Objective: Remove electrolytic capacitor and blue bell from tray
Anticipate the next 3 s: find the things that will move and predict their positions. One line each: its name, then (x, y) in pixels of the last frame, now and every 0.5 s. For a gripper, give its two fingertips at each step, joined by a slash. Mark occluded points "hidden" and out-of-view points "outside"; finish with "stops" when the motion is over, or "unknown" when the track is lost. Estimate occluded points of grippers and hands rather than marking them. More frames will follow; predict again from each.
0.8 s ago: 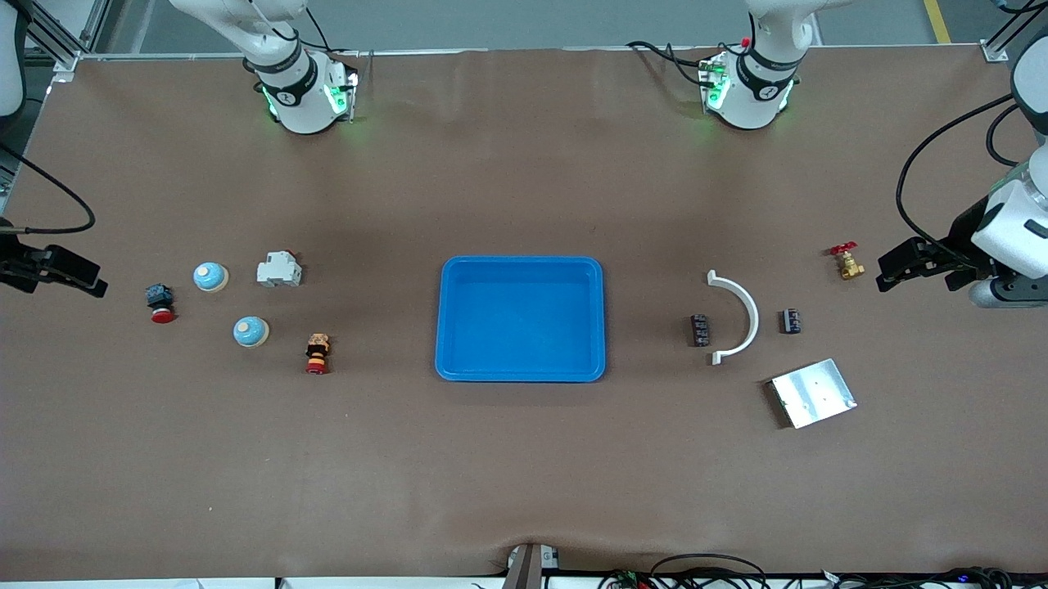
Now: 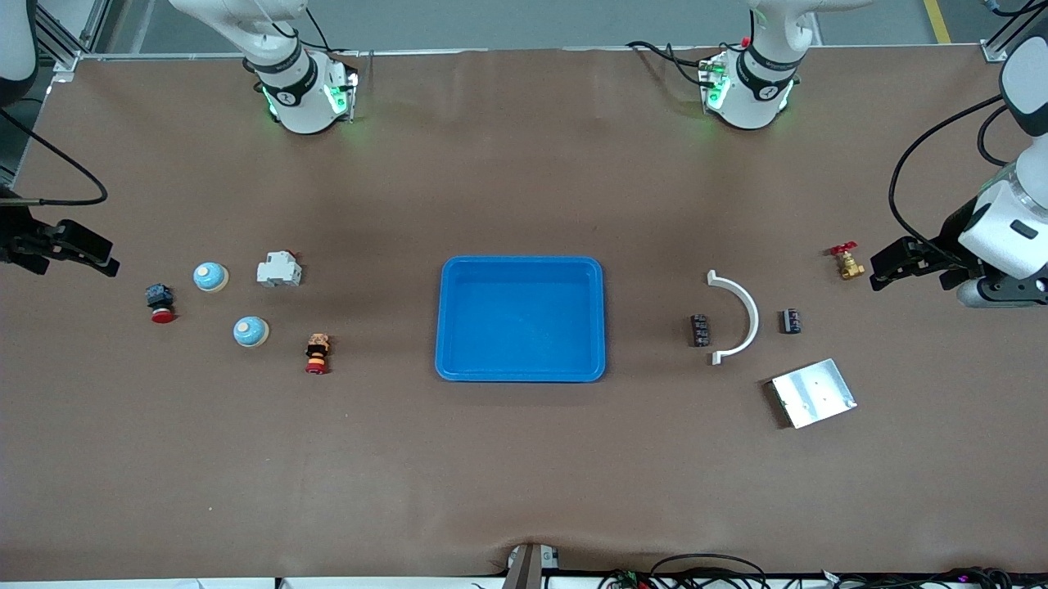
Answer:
robot's left gripper: (876, 286)/(940, 285) (879, 286)/(943, 284) (880, 285)/(944, 283) (887, 257)/(953, 255) (885, 257)/(950, 253) (894, 257)/(959, 252) (895, 257)/(960, 252)
robot's right gripper: (50, 269)/(115, 271) (53, 261)/(118, 262) (65, 253)/(126, 253) (64, 248)/(124, 250) (60, 243)/(121, 244) stops

